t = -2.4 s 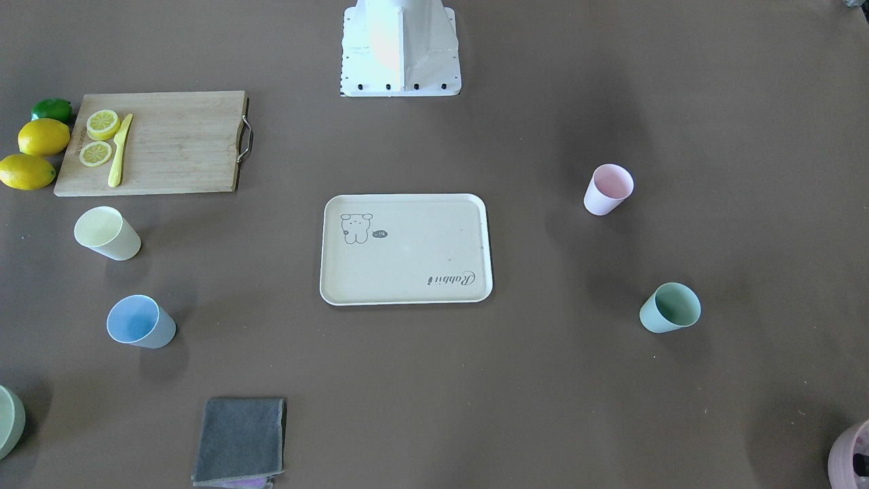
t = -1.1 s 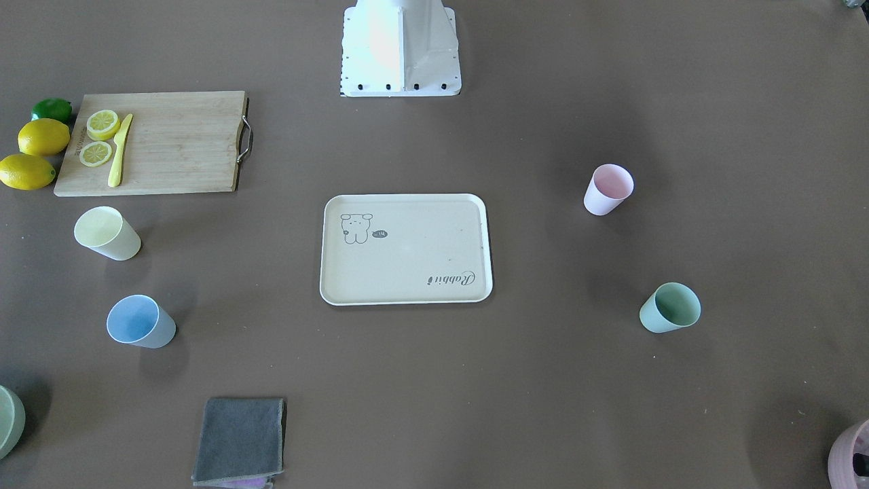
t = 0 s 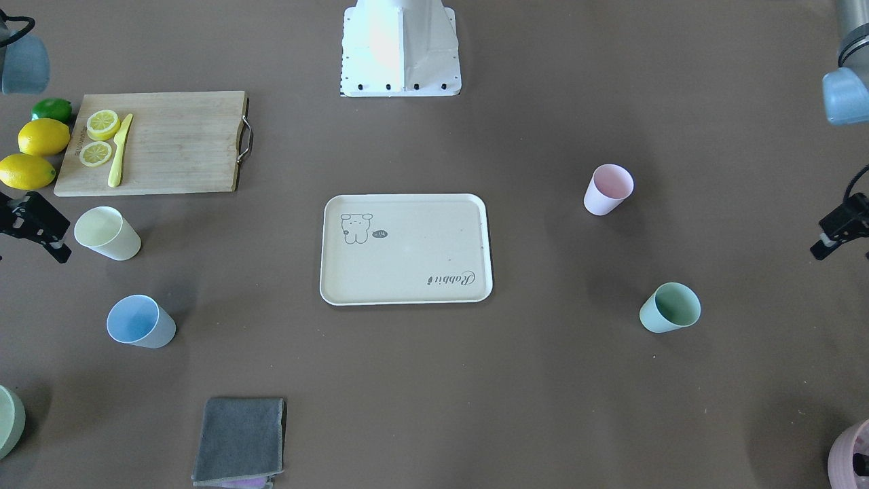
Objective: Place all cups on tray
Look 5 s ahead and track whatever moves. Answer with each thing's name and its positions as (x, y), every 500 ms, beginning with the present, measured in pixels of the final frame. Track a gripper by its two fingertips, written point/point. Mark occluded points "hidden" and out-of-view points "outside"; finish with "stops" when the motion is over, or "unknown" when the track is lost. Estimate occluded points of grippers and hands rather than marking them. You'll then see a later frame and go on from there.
green cup: (669, 307) (669, 307) (669, 307) (647, 301) (592, 288) (537, 274) (505, 266) (491, 264) (477, 262) stops
robot's left gripper: (868, 262)/(816, 256) (768, 299)/(721, 296) (728, 307)/(688, 305) (691, 303)/(678, 302) (666, 307)/(665, 307) (583, 280)/(582, 280) (501, 258)/(500, 258) (492, 258)/(488, 258) (559, 260)/(515, 260) (651, 258)/(598, 254) (658, 259)/(605, 254)
robot's right gripper: (65, 258)/(1, 264) (116, 261)/(55, 265) (122, 260)/(62, 264) (124, 260)/(63, 264) (119, 261)/(58, 266) (86, 273)/(23, 281) (74, 283)/(11, 294) (72, 276)/(10, 288) (47, 253)/outside (47, 237)/outside (83, 235)/(32, 241)

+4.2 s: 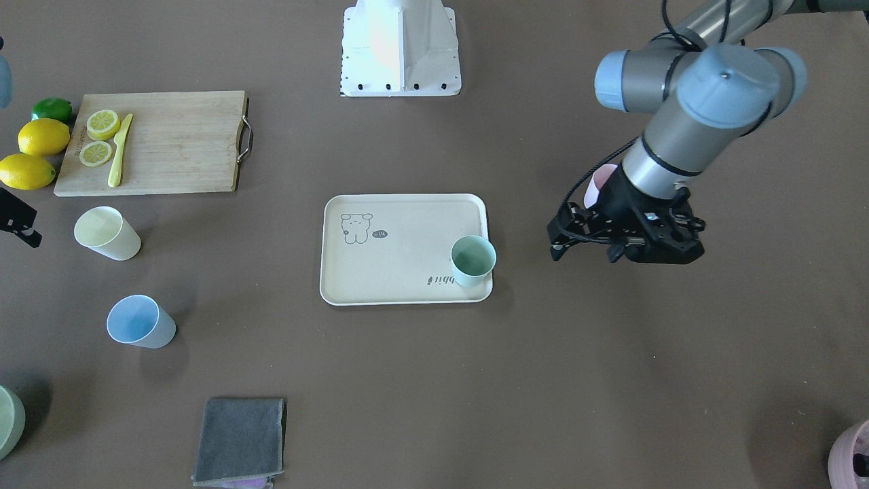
pale yellow cup: (107, 234) (107, 234) (107, 234) (119, 231) (147, 226) (208, 219) (283, 213) (350, 206) stops
robot's left gripper: (606, 259)/(554, 256) (656, 258)/(603, 253) (658, 259)/(605, 254) (658, 259)/(605, 254) (660, 258)/(607, 254) (694, 248)/(641, 242) (725, 234)/(672, 227) (728, 230)/(676, 223) (738, 204)/(688, 199) (699, 180)/(653, 178) (665, 187)/(624, 188)
robot's right gripper: (38, 243)/outside (63, 239)/(9, 245) (90, 233)/(41, 238) (95, 232)/(75, 235) (108, 229)/(107, 229) (213, 215)/(211, 215) (313, 195)/(312, 195) (332, 197)/(327, 196) (327, 212)/(286, 209) (235, 252)/(174, 252) (150, 287)/(82, 291)

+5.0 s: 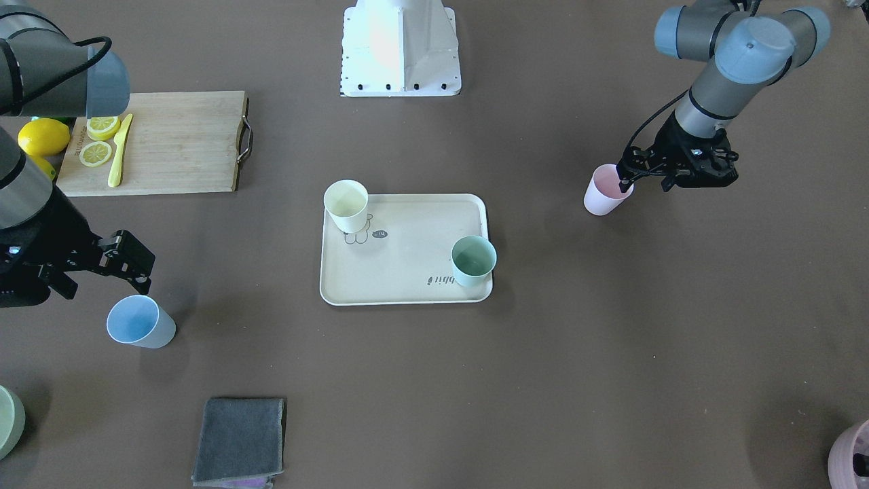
pink cup: (608, 189) (572, 186) (536, 183) (500, 182) (471, 197) (454, 205) stops
blue cup: (140, 322) (140, 322) (140, 322) (140, 322) (140, 322) (140, 322) (169, 314) (222, 299) (300, 274) (352, 261) (353, 268)
robot's left gripper: (664, 188)/(623, 189) (637, 187)/(608, 186) (603, 172)/(602, 172) (516, 180)/(515, 180) (472, 195)/(469, 196) (489, 193)/(459, 195) (588, 197)/(534, 197) (665, 210)/(610, 208) (754, 222)/(696, 218) (786, 228)/(727, 225) outside/(858, 231)
robot's right gripper: (147, 288)/(79, 292) (119, 293)/(50, 300) (113, 321)/(47, 329) (112, 332)/(49, 341) (130, 328)/(69, 336) (134, 321)/(79, 328) (146, 319)/(130, 320) (200, 306)/(198, 307) (299, 275)/(297, 275) (342, 261)/(334, 261) (349, 267)/(308, 266)

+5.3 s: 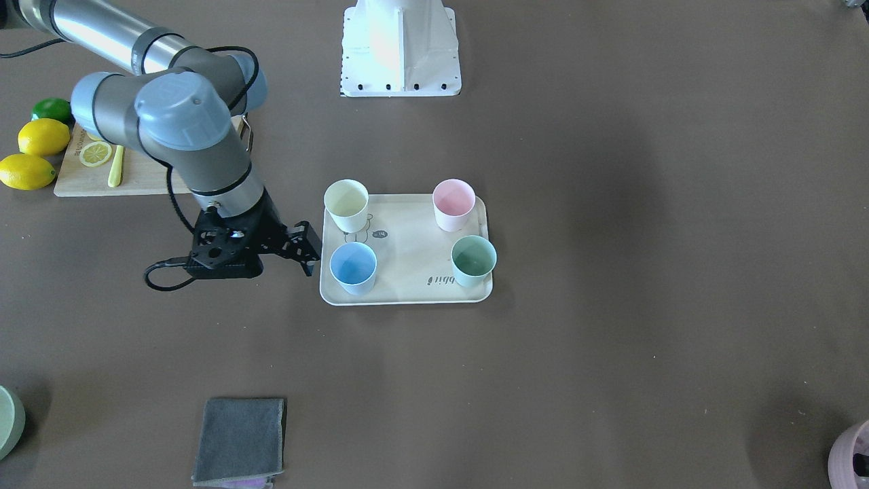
robot's right gripper: (311, 272)/(257, 274) (180, 282)/(117, 290) outside outside outside outside outside outside outside stops

